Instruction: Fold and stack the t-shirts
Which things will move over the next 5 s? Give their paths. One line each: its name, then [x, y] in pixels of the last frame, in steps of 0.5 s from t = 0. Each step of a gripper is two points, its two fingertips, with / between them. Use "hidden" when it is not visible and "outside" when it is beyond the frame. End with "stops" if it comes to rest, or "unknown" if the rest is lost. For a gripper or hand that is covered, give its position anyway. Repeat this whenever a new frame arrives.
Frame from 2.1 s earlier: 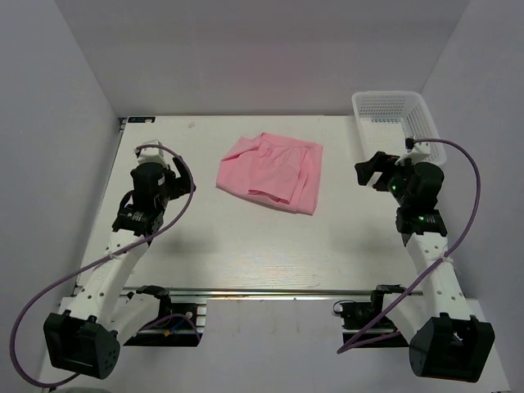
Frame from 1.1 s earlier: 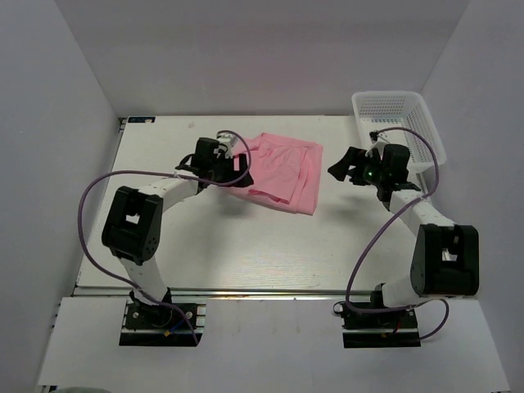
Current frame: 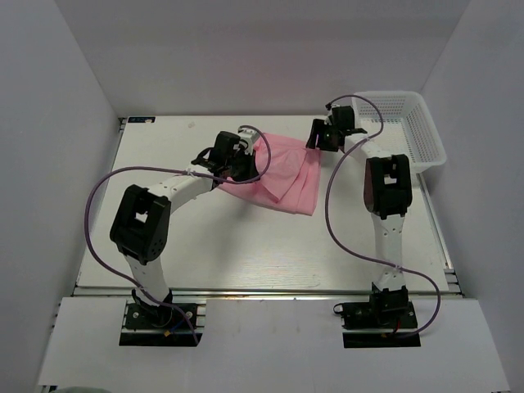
pink t-shirt: [273, 172] [273, 166] [280, 144] [283, 175] [283, 226] [283, 226] [283, 220] [280, 185] [282, 167] [295, 209] [271, 232]
robot's left gripper: [259, 178]/[259, 178] [253, 171]/[253, 171] [215, 126]/[215, 126] [206, 139]/[206, 139] [229, 207]/[229, 207] [230, 204]/[230, 204] [229, 203]/[229, 203] [216, 150]/[216, 150] [184, 108]/[184, 108] [128, 143]/[128, 143] [215, 124]/[215, 124]
robot's right gripper: [307, 146]/[321, 148] [313, 147]/[313, 147] [330, 104]/[330, 104] [344, 124]/[344, 124] [310, 195]/[328, 196] [307, 195]/[322, 195] [308, 196]/[308, 196] [333, 131]/[333, 131] [397, 98]/[397, 98] [464, 157]/[464, 157] [353, 122]/[353, 122]

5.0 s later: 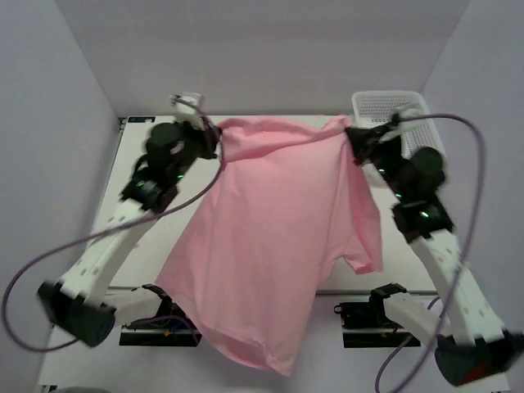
pink t-shirt: [270, 233] [272, 257] [272, 257] [273, 255] [278, 253] stops
robot's left gripper: [221, 130]/[221, 130] [218, 173]/[243, 175] [208, 214]/[233, 213] [218, 233]/[241, 230] [234, 209]/[255, 209] [201, 216]/[227, 213] [183, 236]/[208, 229] [188, 229]/[208, 223] [195, 226]/[205, 223] [193, 229]/[204, 226] [197, 228]/[197, 228]
robot's right gripper: [346, 128]/[346, 128] [314, 171]/[336, 171] [295, 172]/[315, 168] [284, 191]/[302, 194] [320, 221]/[340, 233] [323, 203]/[346, 211] [309, 195]/[331, 199] [307, 193]/[329, 196] [307, 193]/[329, 196] [306, 194]/[328, 196] [299, 191]/[322, 192]

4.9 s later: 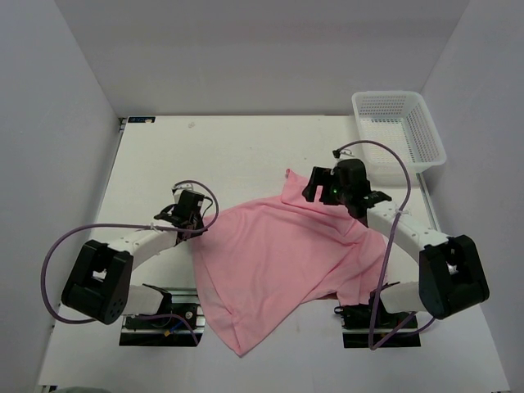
pink t-shirt: [280, 255] [279, 254] [279, 254] [276, 229] [270, 181] [272, 180] [277, 226] [260, 238] [254, 239] stops
robot's left gripper: [197, 229]/[197, 229] [197, 213]/[197, 213] [200, 215]/[200, 215] [200, 184]/[200, 184] [166, 133]/[166, 133] [112, 120]/[112, 120] [112, 121]/[112, 121] [193, 153]/[193, 153] [172, 160]/[195, 154] [189, 178]/[212, 172] [196, 184]/[218, 178]
robot's right gripper: [303, 193]/[325, 194] [282, 170]/[303, 167] [294, 172]/[294, 172] [319, 143]/[319, 143] [373, 103]/[373, 103] [431, 114]/[431, 114] [421, 129]/[421, 129] [303, 140]/[303, 140] [292, 145]/[312, 134] [280, 164]/[297, 152] [286, 183]/[295, 176]

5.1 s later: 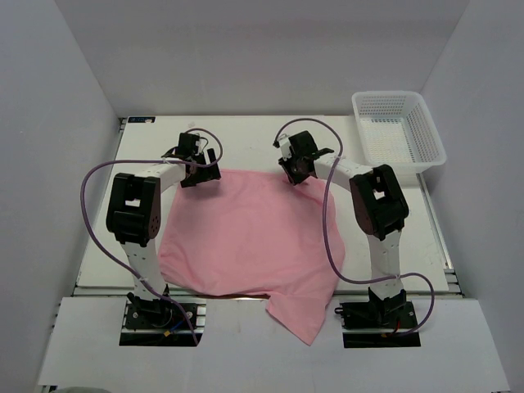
pink t-shirt: [253, 238] [253, 236] [254, 227] [253, 225] [253, 222] [256, 198] [260, 181] stops
robot's left gripper: [196, 184]/[218, 178] [193, 183]/[215, 177] [191, 179]/[213, 173] [191, 176]/[214, 171] [185, 196]/[209, 189] [194, 185]/[216, 178] [197, 163]/[218, 156] [166, 204]/[189, 190] [162, 237]/[178, 224] [177, 220]/[177, 220] [179, 225]/[179, 225]
robot's right gripper: [290, 181]/[293, 179] [304, 167]/[307, 165] [317, 144]/[337, 137] [312, 164]/[329, 160] [304, 202]/[325, 200] [307, 181]/[328, 187] [313, 140]/[333, 143] [310, 176]/[333, 176] [316, 232]/[339, 234] [310, 242]/[332, 245] [311, 248]/[313, 248]

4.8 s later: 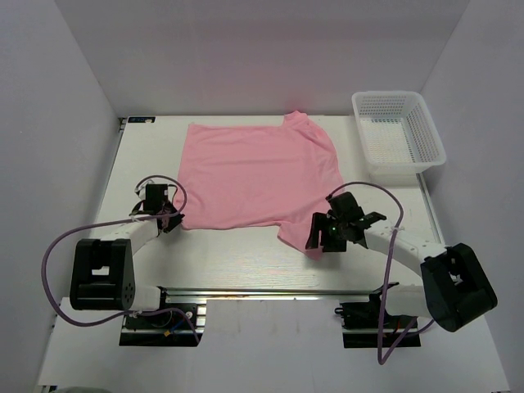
pink t-shirt: [261, 180] [262, 179] [263, 163] [265, 147] [272, 170] [279, 213] [266, 219] [261, 216] [261, 216] [261, 222] [261, 226]
robot's left gripper: [179, 221]/[179, 221] [177, 223]/[177, 223] [162, 164]/[162, 164] [106, 85]/[106, 85] [59, 92]/[59, 92] [96, 116]/[96, 116] [178, 145]/[178, 145] [191, 155]/[191, 155] [185, 160]/[185, 160] [178, 170]/[178, 170] [177, 184]/[177, 184]
robot's right gripper: [306, 247]/[323, 250] [317, 240]/[317, 240] [336, 166]/[336, 166] [408, 68]/[408, 68] [483, 104]/[483, 104] [468, 130]/[468, 130] [337, 133]/[337, 133] [312, 142]/[312, 142] [319, 153]/[319, 153] [324, 190]/[324, 190] [326, 208]/[326, 208]

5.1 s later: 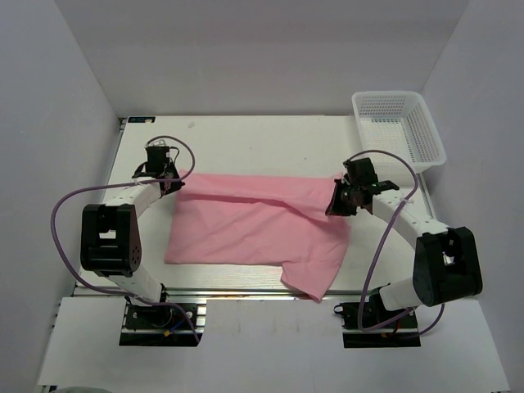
pink t-shirt: [261, 226] [261, 226] [261, 226] [264, 223] [264, 206] [261, 201] [260, 201] [260, 201] [260, 201] [260, 201] [258, 197]
robot's left gripper: [177, 186]/[177, 186] [164, 190]/[187, 179] [187, 184]/[207, 174] [186, 180]/[205, 169] [183, 171]/[201, 158] [175, 167]/[194, 154] [164, 229]/[185, 213] [168, 247]/[181, 236] [174, 238]/[174, 238] [175, 238]/[175, 238] [179, 227]/[179, 227]
robot's right gripper: [327, 213]/[327, 213] [317, 199]/[339, 204] [305, 186]/[325, 190] [321, 180]/[339, 191] [313, 161]/[331, 169] [307, 154]/[326, 155] [310, 227]/[331, 227] [314, 245]/[335, 247] [312, 253]/[330, 256] [318, 262]/[319, 263] [310, 237]/[310, 237]

